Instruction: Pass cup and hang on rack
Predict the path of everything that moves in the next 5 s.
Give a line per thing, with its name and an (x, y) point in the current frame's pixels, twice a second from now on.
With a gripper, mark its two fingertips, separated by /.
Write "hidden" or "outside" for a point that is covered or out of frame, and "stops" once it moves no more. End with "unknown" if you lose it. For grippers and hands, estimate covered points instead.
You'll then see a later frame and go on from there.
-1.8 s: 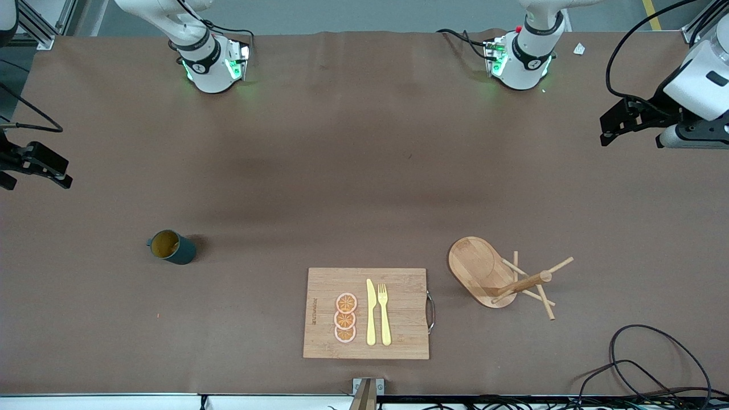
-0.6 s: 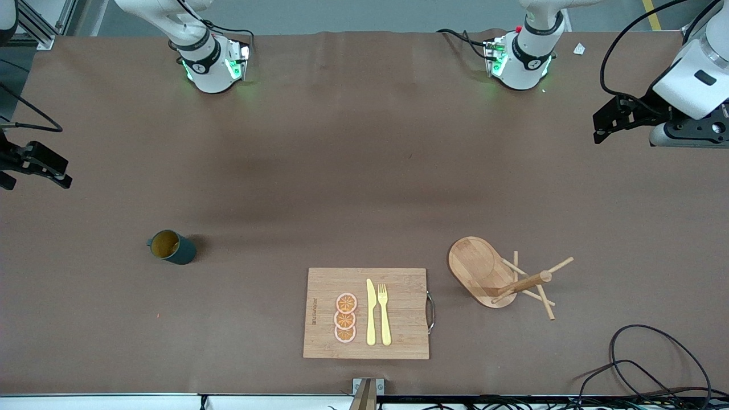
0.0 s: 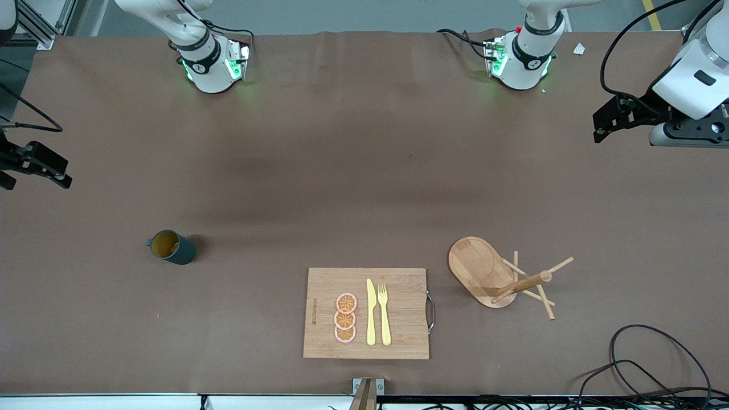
dark teal mug: (172, 247) (172, 247) (172, 247) (172, 247) (172, 247) (172, 247) (172, 247) (172, 247) (172, 247) (174, 247) (217, 245)
robot's right gripper: (15, 185)/(67, 184) (15, 185)/(67, 184) (15, 185)/(67, 184) (15, 185)/(67, 184) (43, 193)/(93, 190) (104, 215)/(143, 211) (118, 231)/(153, 231) (143, 245)/(174, 250) (164, 245)/(188, 251) (179, 247)/(180, 248) (197, 253)/(199, 254)

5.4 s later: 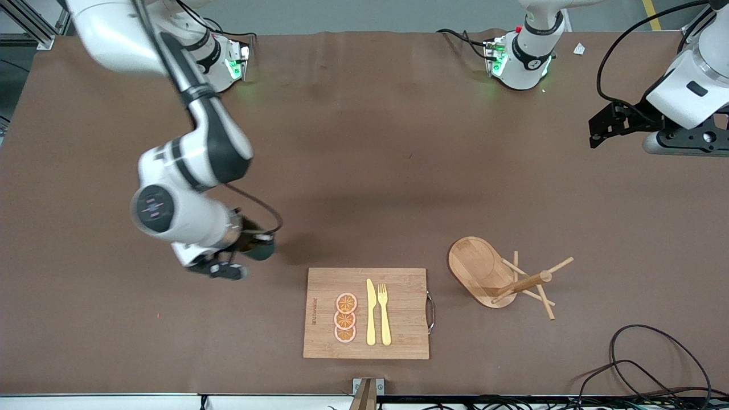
dark teal mug: (254, 244) (363, 217) (408, 212) (420, 212) stops
robot's left gripper: (592, 145)/(642, 147) (592, 147)/(642, 150) (584, 154)/(633, 157) (543, 167)/(588, 168) (495, 181)/(537, 176) (441, 192)/(479, 180) (392, 198)/(422, 180) (379, 203)/(399, 182) (394, 209)/(407, 191) (403, 210)/(411, 197) (407, 211)/(413, 202)
robot's right gripper: (267, 238)/(269, 238) (371, 211)/(372, 212) (419, 206)/(420, 207) (416, 207)/(429, 212) (360, 231)/(391, 242) (224, 275)/(259, 287) (120, 268)/(158, 277) (69, 224)/(111, 230) (52, 177)/(98, 181) (41, 165)/(87, 167) (20, 162)/(68, 164)

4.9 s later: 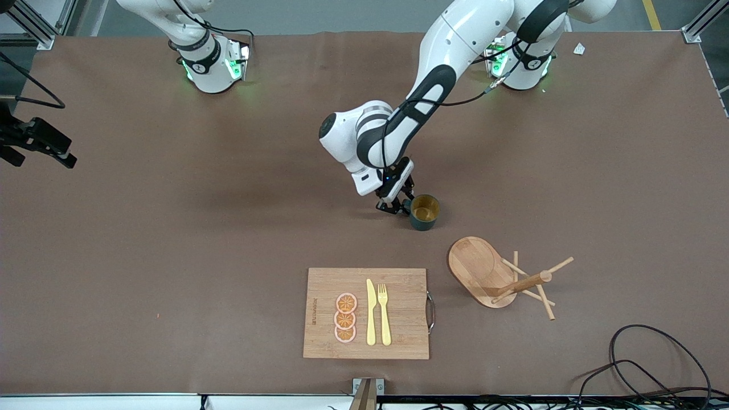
dark teal mug: (421, 212) (417, 218) (422, 230) (441, 238) (470, 253) (475, 261) (481, 261) (493, 263) (500, 265) stops
robot's left gripper: (406, 212)/(414, 200) (401, 214)/(405, 208) (398, 222)/(402, 216) (430, 226)/(434, 219) (475, 246)/(477, 238) (468, 252)/(470, 244) (485, 257)/(486, 248) (498, 260)/(499, 251) (505, 262)/(505, 254) stops
robot's right gripper: (24, 162)/(72, 164) (19, 163)/(68, 165) (19, 162)/(68, 164) (17, 162)/(66, 164) (16, 162)/(66, 164) (15, 162)/(64, 164) outside/(46, 157) (4, 159)/(54, 162) (6, 161)/(55, 164) outside/(48, 166) outside/(45, 166)

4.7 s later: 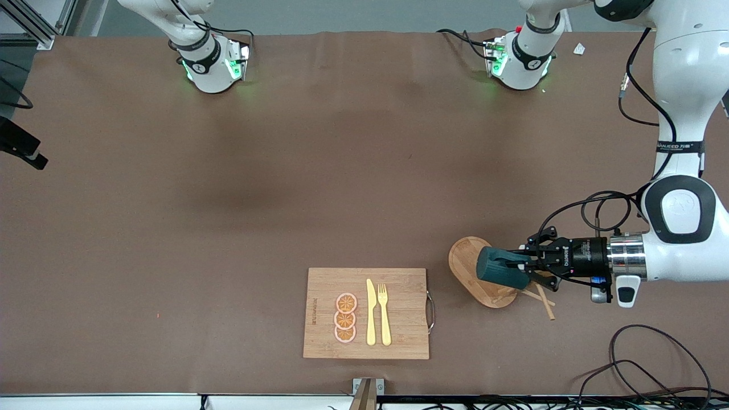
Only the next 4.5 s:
robot's left gripper: (507, 264)/(507, 255) (508, 264)/(508, 256) (509, 267)/(509, 255) (522, 281)/(522, 244) (526, 245)/(542, 218) (558, 228)/(599, 217) (627, 178)/(678, 173) (622, 135)/(674, 132) (611, 126)/(659, 125) (594, 135)/(643, 137)

